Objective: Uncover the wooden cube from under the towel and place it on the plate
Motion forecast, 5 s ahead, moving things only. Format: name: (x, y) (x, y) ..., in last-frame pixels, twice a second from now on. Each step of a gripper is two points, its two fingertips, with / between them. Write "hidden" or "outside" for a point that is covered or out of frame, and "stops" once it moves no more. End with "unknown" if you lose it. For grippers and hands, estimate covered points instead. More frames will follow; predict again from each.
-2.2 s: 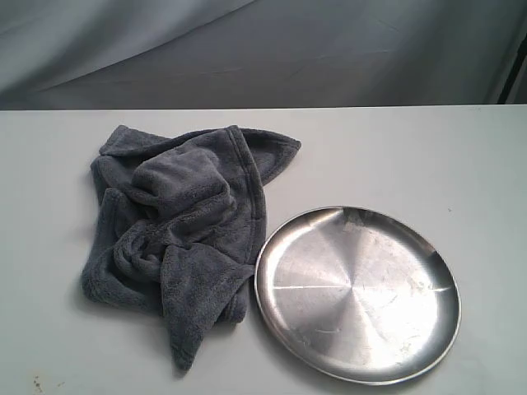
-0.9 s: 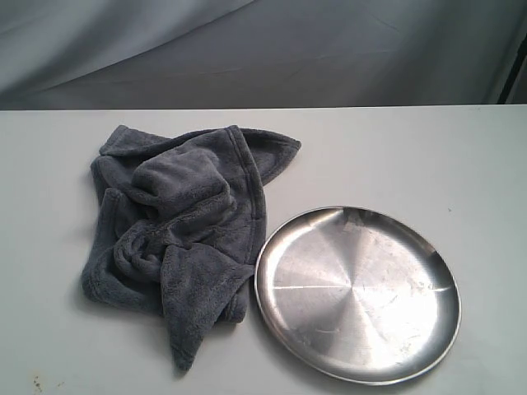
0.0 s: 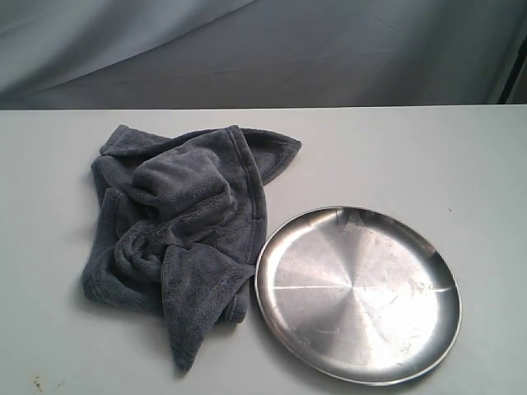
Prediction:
robot's right gripper: outside outside (414, 161)/(414, 161) (295, 158)/(295, 158) (249, 135)/(249, 135) (218, 189)/(218, 189) (162, 258)/(162, 258) (92, 154)/(92, 154) (207, 118)/(207, 118) (260, 122)/(260, 122) (251, 186)/(251, 186)

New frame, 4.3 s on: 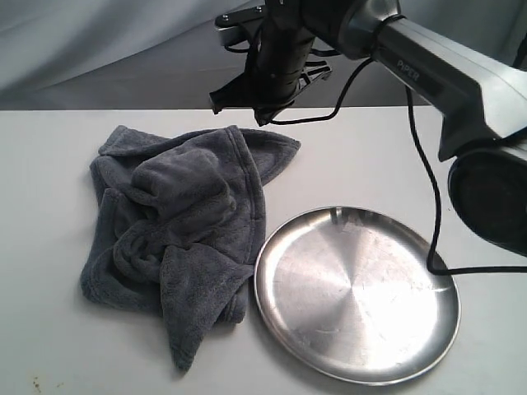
grey towel: (183, 227) (183, 227) (183, 227) (183, 227) (183, 227) (183, 227) (183, 227) (183, 227) (184, 226) (180, 216) (161, 225)
robot's right gripper: (260, 122)/(260, 122) (251, 149)/(251, 149) (199, 238)/(199, 238) (242, 155)/(242, 155) (246, 161)/(277, 152) (236, 173)/(274, 164) (240, 184)/(268, 177) (244, 185)/(253, 184) (238, 149)/(239, 149) (193, 71)/(195, 71) (57, 95)/(59, 94)

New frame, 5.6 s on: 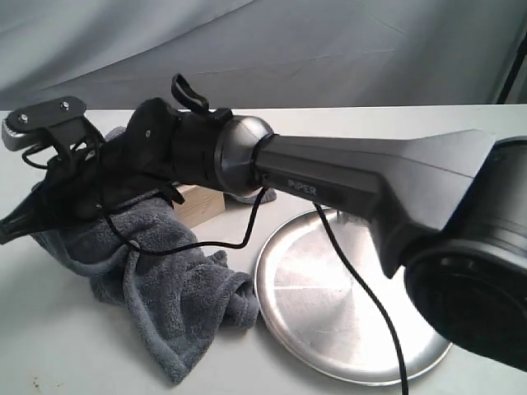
grey towel: (150, 240) (150, 244) (147, 244) (147, 244) (147, 244) (147, 244) (147, 244) (147, 244) (147, 244) (144, 246) (138, 250)
robot's right gripper: (31, 214)/(33, 213) (28, 260)/(70, 241) (52, 144)/(117, 137) (237, 140)/(277, 131) (254, 168)/(293, 161) (247, 177)/(284, 170) (252, 194)/(274, 185) (247, 208)/(263, 196) (262, 212)/(269, 206) (255, 154)/(257, 152) (178, 103)/(180, 101)

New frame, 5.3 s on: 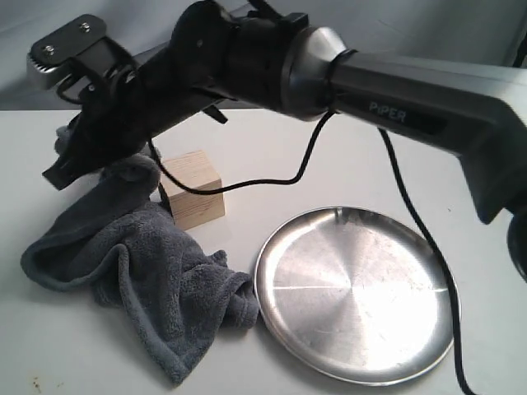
grey towel: (135, 253) (125, 261) stops
wooden cube: (189, 190) (189, 190) (189, 190) (189, 190) (189, 190) (189, 190) (189, 190) (189, 190) (189, 190) (194, 177) (233, 183)
robot's right gripper: (67, 155)/(70, 153) (40, 318)/(42, 315) (60, 335)/(89, 293) (70, 182)/(133, 132) (171, 154)/(229, 133) (159, 164)/(217, 144) (151, 184)/(211, 160) (160, 205)/(217, 180) (165, 203)/(213, 182) (163, 178)/(214, 157) (203, 169)/(254, 140)

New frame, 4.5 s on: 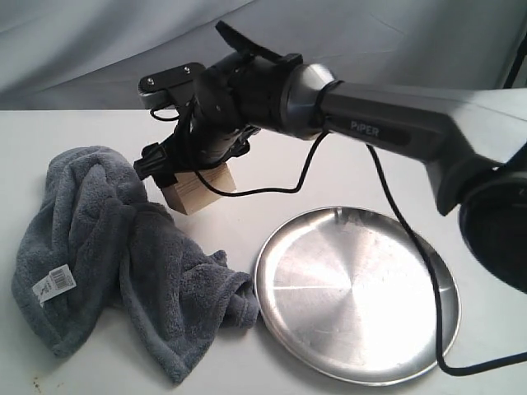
wooden cube: (194, 177) (233, 183) (273, 190) (312, 196) (334, 221) (355, 247) (371, 265) (377, 270) (379, 271) (376, 265) (376, 265)
robot's right gripper: (163, 178)/(214, 157) (203, 169)/(254, 140) (231, 177)/(280, 140) (278, 198)/(330, 169) (317, 250)/(368, 220) (335, 259)/(384, 233) (341, 267)/(389, 240) (345, 272)/(394, 245) (344, 270)/(393, 244) (335, 254)/(384, 229) (334, 225)/(382, 200)

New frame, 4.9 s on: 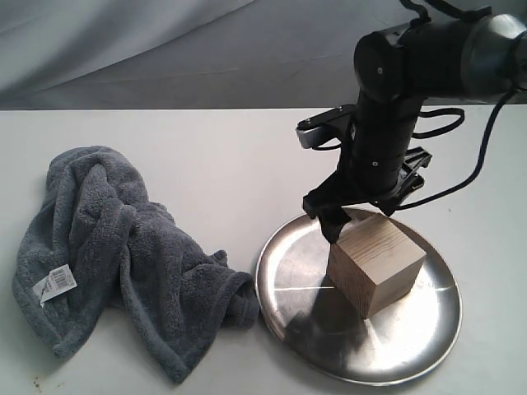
robot's right gripper: (332, 236)/(382, 210) (383, 189)/(389, 186) (477, 173)/(477, 173) outside outside outside outside outside outside outside outside

